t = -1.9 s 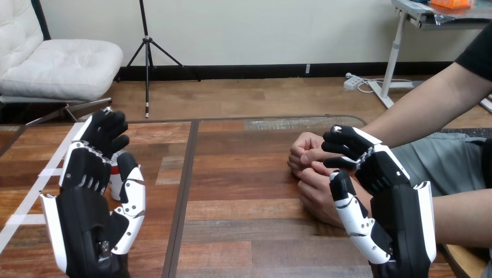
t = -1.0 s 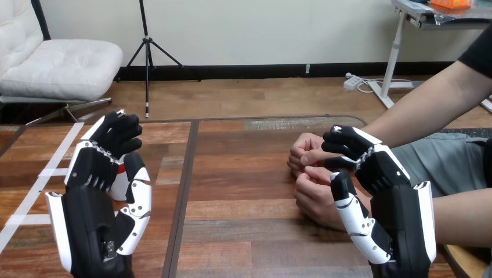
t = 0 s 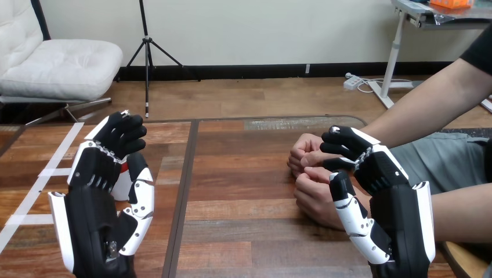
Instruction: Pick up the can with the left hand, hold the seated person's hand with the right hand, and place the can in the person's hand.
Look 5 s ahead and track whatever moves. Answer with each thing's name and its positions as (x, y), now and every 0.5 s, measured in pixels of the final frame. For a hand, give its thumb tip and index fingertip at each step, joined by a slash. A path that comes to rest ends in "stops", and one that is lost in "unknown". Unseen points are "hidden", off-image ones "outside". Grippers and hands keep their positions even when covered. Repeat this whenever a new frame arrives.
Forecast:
left robot hand: (135, 155)/(141, 119) (135, 156)/(141, 119) (132, 157)/(136, 118) (118, 158)/(109, 118) (109, 160)/(82, 117) (105, 162)/(60, 117) (118, 164)/(60, 119) (132, 166)/(59, 120) (136, 165)/(59, 121) (138, 165)/(59, 121) (140, 163)/(63, 121)

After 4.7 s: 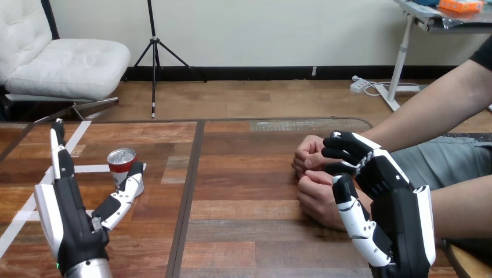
left robot hand: (138, 164)/(59, 121) (140, 163)/(65, 121) (141, 161)/(71, 121) (145, 162)/(85, 124) (147, 164)/(92, 130) (149, 169)/(96, 137) (148, 173)/(95, 141) (150, 174)/(95, 143) (151, 174)/(93, 143) (150, 174)/(91, 144) (149, 174)/(88, 146)
right robot hand: (341, 178)/(324, 141) (340, 178)/(323, 141) (338, 179)/(322, 141) (337, 179)/(321, 141) (336, 176)/(321, 140) (334, 174)/(318, 136) stops

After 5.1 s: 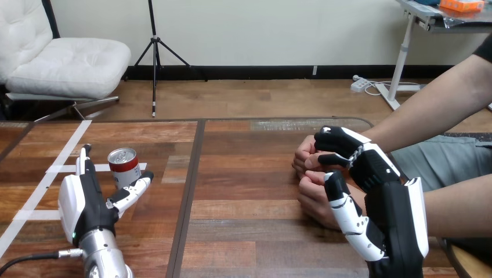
left robot hand: (149, 174)/(88, 146) (151, 170)/(91, 144) (152, 167)/(104, 143) (151, 163)/(106, 139) (153, 158)/(108, 135) (155, 157)/(110, 135) (156, 162)/(112, 139) (158, 167)/(112, 144) (156, 168)/(112, 145) (153, 168)/(112, 145) (147, 169)/(116, 149)

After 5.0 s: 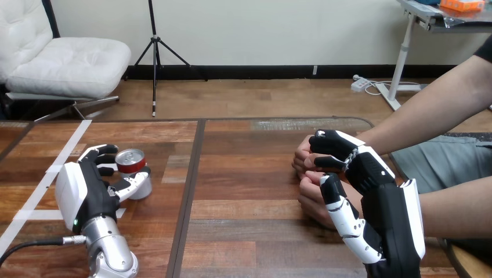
red and white can: (134, 174) (136, 175) (139, 176) (141, 177) (145, 175) (148, 173) stops
left robot hand: (147, 169)/(116, 149) (146, 167)/(118, 151) (146, 166)/(120, 153) (145, 164)/(122, 154) (150, 165)/(125, 152) (155, 168)/(127, 147) (159, 173)/(122, 145) (157, 173)/(122, 147) (157, 175)/(118, 148) (157, 177)/(115, 148) (162, 180)/(118, 153)

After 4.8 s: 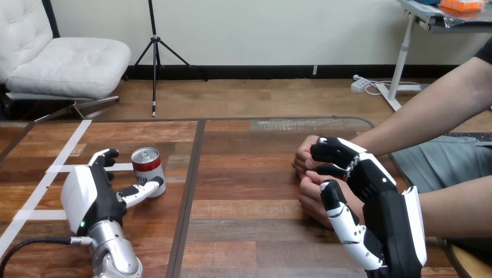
red and white can: (148, 173) (148, 173) (148, 173) (148, 173) (148, 173) (148, 173) (148, 173) (148, 173) (150, 174) (152, 177) (155, 183)
left robot hand: (160, 180)/(117, 153) (165, 181)/(121, 154) (169, 180)/(126, 154) (172, 174)/(129, 148) (176, 169)/(132, 143) (180, 168)/(135, 141) (182, 169)/(135, 141) (184, 170)/(139, 142) (183, 173)/(143, 144) (179, 174)/(148, 148) (176, 170)/(152, 152)

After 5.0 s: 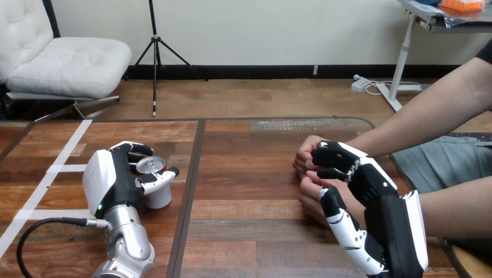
red and white can: (155, 183) (155, 184) (156, 184) (158, 184) (161, 181) (163, 181) (165, 176) (167, 171) (168, 174) (170, 180) (174, 182)
left robot hand: (176, 170)/(152, 152) (178, 170)/(153, 154) (178, 170)/(155, 154) (180, 170)/(156, 153) (184, 167)/(160, 151) (185, 167)/(161, 150) (187, 162)/(161, 145) (189, 158)/(162, 140) (190, 161)/(163, 142) (192, 166)/(165, 148) (195, 168)/(169, 150)
right robot hand: (327, 189)/(312, 152) (327, 189)/(312, 153) (327, 190)/(312, 153) (327, 190)/(312, 153) (328, 190)/(312, 153) (327, 190)/(312, 153) (324, 191)/(313, 152) (313, 199)/(315, 148) (312, 210)/(332, 137) (331, 212)/(356, 120) (351, 217)/(365, 120)

